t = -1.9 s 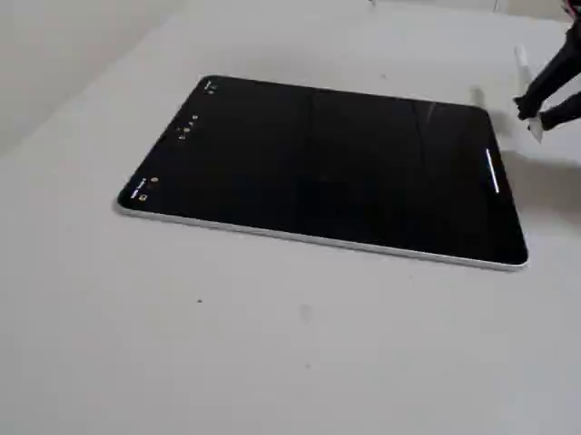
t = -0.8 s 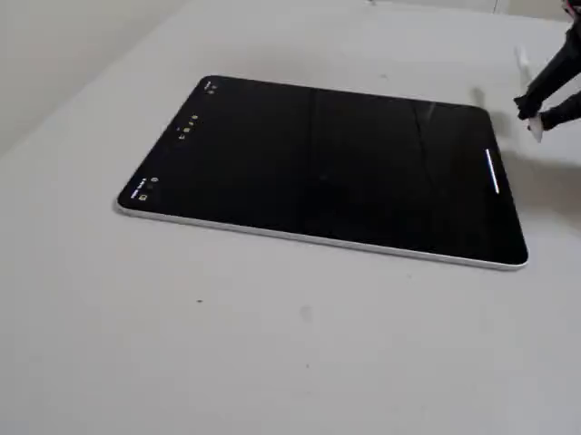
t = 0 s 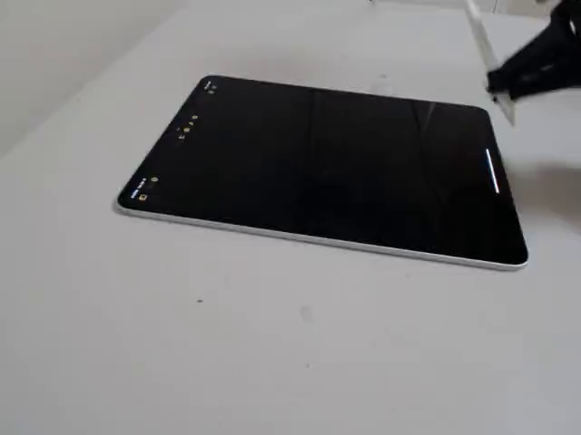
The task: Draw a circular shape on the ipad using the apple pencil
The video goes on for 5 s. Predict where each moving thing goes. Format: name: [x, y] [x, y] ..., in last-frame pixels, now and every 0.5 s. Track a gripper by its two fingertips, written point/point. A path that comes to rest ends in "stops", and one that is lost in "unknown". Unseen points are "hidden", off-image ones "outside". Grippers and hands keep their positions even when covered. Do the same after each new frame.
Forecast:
white apple pencil: [491, 62] [438, 23] [335, 38] [305, 57] [290, 64] [290, 70] [308, 74] [314, 72] [303, 64] [296, 64] [290, 64]
black robot gripper: [492, 82]/[501, 92] [434, 12]/[438, 18] [336, 39]/[333, 50] [309, 71]/[304, 84] [297, 84]/[290, 98] [298, 92]/[290, 108] [317, 98]/[312, 117] [322, 92]/[316, 111] [310, 84]/[302, 101] [304, 84]/[295, 101] [298, 84]/[289, 101]

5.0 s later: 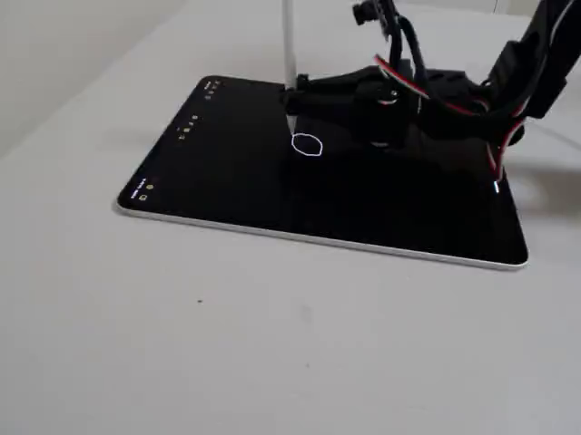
white apple pencil: [290, 64] [298, 11] hidden hidden [512, 80] [517, 90] stops
black robot gripper: [298, 84]/[289, 101] outside outside outside [510, 96]/[527, 111] [513, 106]/[531, 119] stops

